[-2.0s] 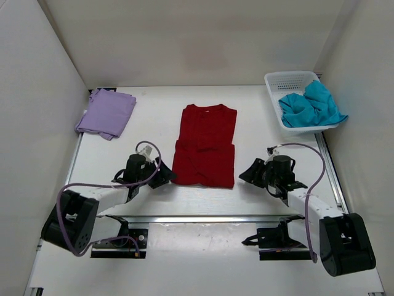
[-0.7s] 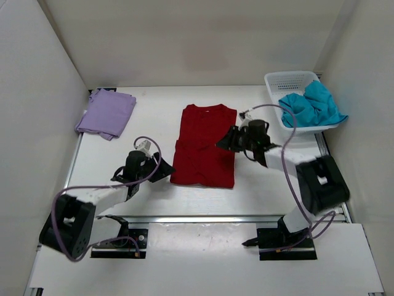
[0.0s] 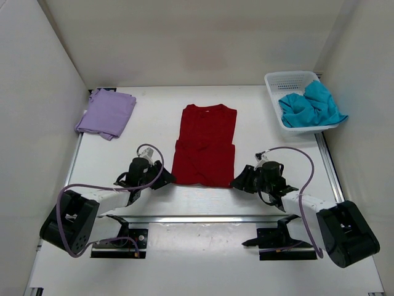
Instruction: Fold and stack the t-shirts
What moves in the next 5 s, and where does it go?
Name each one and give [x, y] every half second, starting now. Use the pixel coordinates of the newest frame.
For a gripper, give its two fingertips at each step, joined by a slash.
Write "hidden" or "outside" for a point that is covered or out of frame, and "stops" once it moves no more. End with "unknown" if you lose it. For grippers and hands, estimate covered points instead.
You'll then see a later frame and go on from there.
red t-shirt: [205, 147] [204, 150] [201, 158] [201, 144] [201, 133] [200, 130] [203, 128] [209, 116] [187, 110] [137, 116] [108, 120]
robot's left gripper: [170, 180]/[175, 178] [174, 180]/[174, 180] [171, 195]/[171, 195] [174, 144]/[174, 144] [173, 112]/[173, 112] [158, 119]/[168, 111] [175, 133]/[184, 127] [201, 119]/[201, 119] [150, 78]/[150, 78] [105, 140]/[104, 124] [93, 139]/[94, 123]
robot's right gripper: [230, 183]/[234, 185] [231, 185]/[232, 185] [231, 196]/[232, 196] [233, 147]/[234, 147] [229, 108]/[230, 109] [225, 97]/[230, 99] [220, 118]/[227, 119] [225, 127]/[231, 128] [224, 129]/[228, 130] [213, 136]/[219, 137] [217, 132]/[218, 132]

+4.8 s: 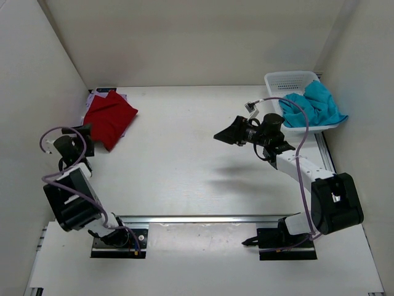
teal t-shirt: [311, 109] [311, 109] [311, 109] [311, 109] [310, 108] [294, 101] [235, 91] [204, 125] [206, 127] [208, 120] [208, 120]
robot's left gripper: [92, 140]/[90, 124] [153, 111]/[166, 102] [196, 175]/[209, 176] [183, 178]/[195, 179] [181, 178]/[193, 178] [179, 176]/[190, 175] [162, 163]/[173, 157] [149, 158]/[160, 150] [159, 151]/[174, 148] [184, 131]/[200, 130] [187, 120]/[195, 120]
robot's right gripper: [214, 136]/[220, 137] [232, 99]/[233, 99] [295, 91]/[309, 95] [296, 112]/[306, 113] [301, 113]/[303, 114] [307, 64]/[309, 65] [251, 42]/[252, 41] [228, 83]/[228, 83] [211, 81]/[217, 81] [224, 143]/[227, 144] [219, 157]/[222, 158]

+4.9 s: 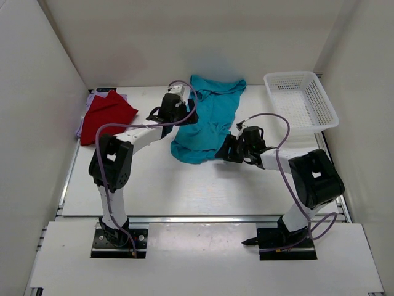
teal t-shirt: [208, 120] [210, 120] [204, 147] [209, 168] [208, 166] [202, 155] [195, 143] [193, 146] [193, 146] [195, 145] [198, 142]
robot's left gripper: [183, 119]/[197, 118] [192, 130]/[192, 130] [191, 176]/[191, 176] [162, 128]/[171, 123] [171, 141]/[185, 139] [179, 134]/[179, 134] [170, 107]/[170, 107] [133, 139]/[143, 128] [129, 141]/[141, 134] [148, 147]/[148, 147] [131, 166]/[142, 158]
robot's right gripper: [215, 156]/[223, 158] [238, 156]/[239, 156] [237, 139]/[238, 139] [229, 154]/[235, 155] [232, 175]/[241, 176] [237, 179]/[238, 179] [226, 104]/[228, 104] [229, 187]/[239, 184] [227, 170]/[239, 172] [232, 155]/[233, 156] [235, 138]/[243, 141]

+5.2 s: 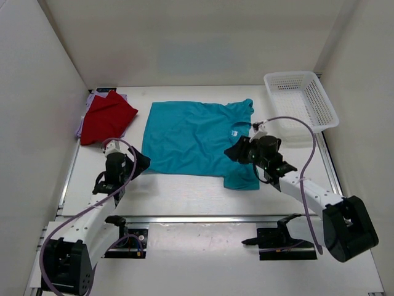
robot's left gripper: [134, 169]/[148, 159] [140, 171]/[144, 165] [143, 166]/[145, 160] [142, 165]/[145, 160] [144, 157]/[144, 157] [141, 149]/[141, 149] [152, 166]/[152, 166] [151, 167]/[151, 167] stops
robot's right gripper: [225, 150]/[231, 151] [228, 172]/[234, 172] [227, 175]/[233, 175] [228, 174]/[234, 174] [233, 173]/[241, 173] [249, 180]/[253, 181] [240, 194]/[246, 195] [241, 187]/[249, 188] [240, 190]/[242, 190] [227, 205]/[236, 203] [225, 181]/[240, 180]

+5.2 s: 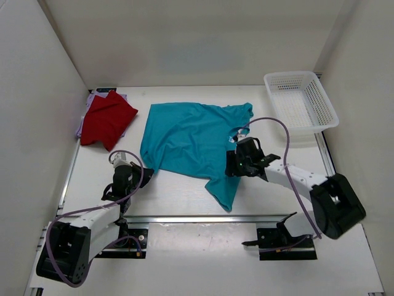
teal t-shirt: [197, 144] [197, 143] [197, 143] [198, 133] [200, 133] [200, 133] [201, 133] [201, 133] [201, 134] stops
robot's right gripper: [226, 172]/[235, 172] [233, 141]/[241, 141] [228, 155]/[234, 155] [242, 132]/[244, 132] [261, 145]/[263, 146] [254, 176]/[261, 181] [256, 179]/[262, 184] [255, 175]/[259, 180] [258, 179]/[259, 181] [259, 180]/[266, 188] [259, 179]/[263, 185]

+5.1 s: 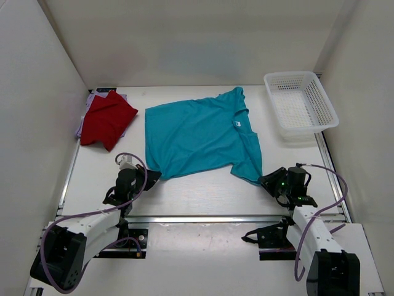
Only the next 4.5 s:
teal t-shirt: [202, 136] [202, 136] [205, 127] [210, 114] [205, 136] [193, 74] [191, 91] [195, 131] [196, 148] [195, 147]
robot's left gripper: [160, 173]/[160, 173] [161, 173]/[161, 173] [156, 130]/[156, 130] [105, 65]/[105, 65] [133, 96]/[133, 96] [117, 47]/[117, 47] [122, 85]/[122, 85] [132, 159]/[132, 159] [136, 174]/[136, 174] [135, 164]/[135, 164]
robot's right gripper: [260, 180]/[263, 184] [260, 183]/[261, 184] [272, 136]/[274, 137] [293, 47]/[296, 47] [264, 63]/[266, 63] [274, 26]/[276, 26] [273, 83]/[274, 83] [269, 161]/[270, 161] [260, 180]/[261, 180] [254, 147]/[256, 148]

